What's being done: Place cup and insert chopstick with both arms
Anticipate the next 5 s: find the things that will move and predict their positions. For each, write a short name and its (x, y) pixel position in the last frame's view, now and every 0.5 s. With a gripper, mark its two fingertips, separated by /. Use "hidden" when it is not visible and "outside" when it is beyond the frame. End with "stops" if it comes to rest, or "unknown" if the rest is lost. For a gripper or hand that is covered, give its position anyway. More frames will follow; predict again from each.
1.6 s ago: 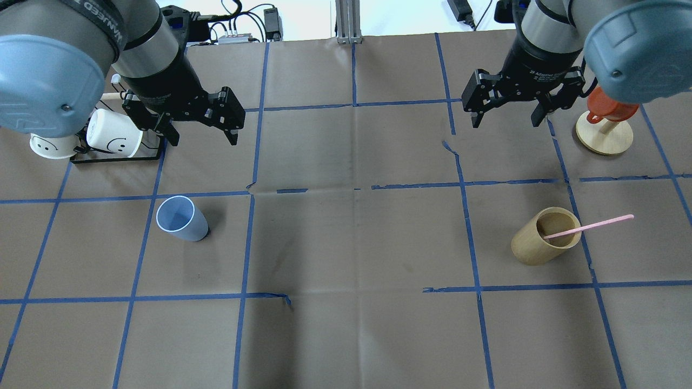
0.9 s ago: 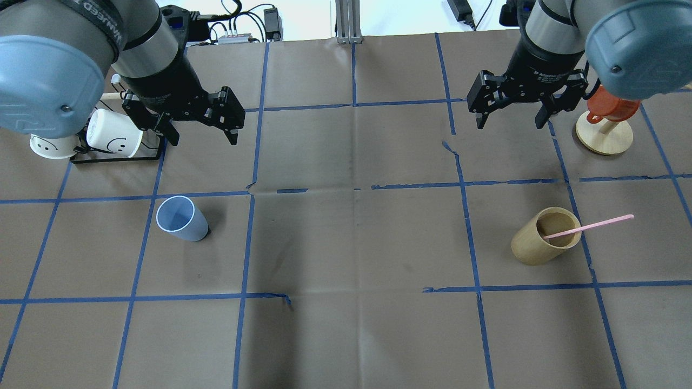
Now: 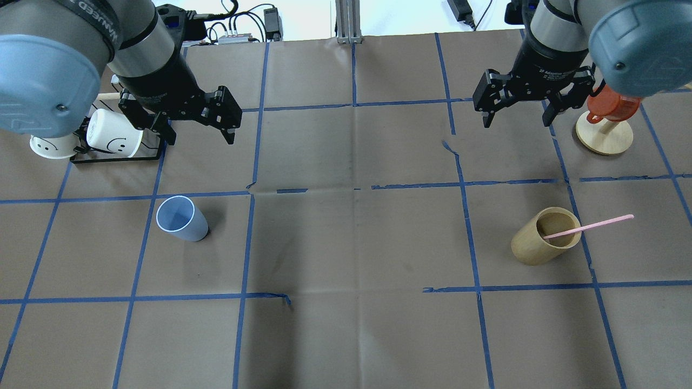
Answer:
light blue cup: (182, 218) (182, 218) (182, 218) (182, 218) (182, 218) (185, 220) (199, 219) (242, 204) (284, 188) (326, 175) (345, 177)
robot's left gripper: (176, 140)/(230, 139) (160, 156)/(211, 153) (167, 187)/(212, 186) (178, 203)/(219, 202) (186, 224)/(225, 222) (200, 225)/(214, 224) (204, 217)/(206, 217) (231, 204)/(233, 204) (289, 189)/(291, 188) (347, 165)/(349, 165) (359, 169)/(361, 169)
robot's right gripper: (488, 124)/(543, 123) (488, 126)/(542, 125) (487, 125)/(542, 123) (492, 125)/(541, 111) (522, 125)/(553, 93) (564, 151)/(577, 116) (565, 202)/(569, 161) (579, 217)/(578, 172) (587, 228)/(581, 183) (594, 237)/(586, 193) (595, 241)/(588, 201)

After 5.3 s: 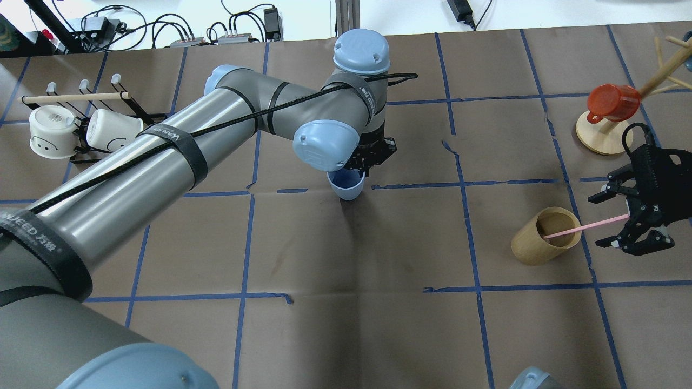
pink chopstick: (581, 229) (581, 229) (581, 229) (581, 230) (582, 230) (583, 230) (587, 222) (592, 212) (600, 201) (613, 189) (595, 175)
robot's left gripper: (361, 173)/(363, 172) (357, 172)/(378, 167) (327, 150)/(371, 141) (251, 138)/(303, 135) (177, 142)/(233, 144) (166, 138)/(222, 139) (166, 127)/(221, 127) stops
robot's right gripper: (598, 243)/(592, 202) (599, 243)/(593, 205) (597, 242)/(593, 218) (597, 240)/(595, 228) (597, 236)/(597, 230) (601, 231)/(600, 227) (608, 222)/(607, 218) (616, 211)/(616, 207) (627, 199)/(627, 195) (644, 190)/(645, 186) (634, 165)/(635, 161)

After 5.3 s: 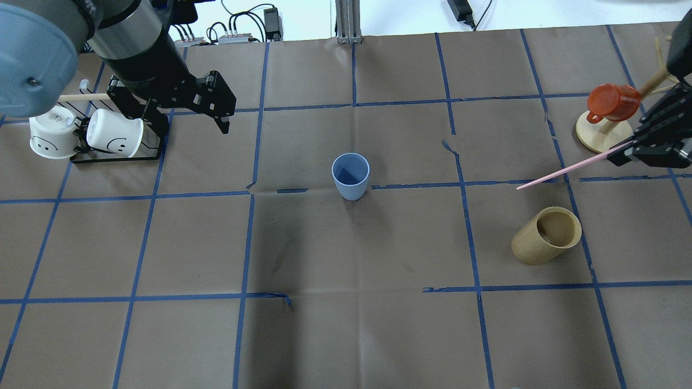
pink chopstick: (577, 165) (499, 147) (436, 144) (392, 146) (376, 156) (360, 165) (357, 173) (364, 176) stops
robot's right gripper: (590, 154)/(591, 150) (505, 138)/(507, 134) (438, 137)/(441, 134) (409, 132)/(413, 129) (389, 133)/(392, 131) (373, 149)/(376, 147) (364, 160)/(367, 158) (355, 159)/(373, 148) (383, 125)/(423, 103) (437, 121)/(488, 109) (452, 129)/(507, 126)

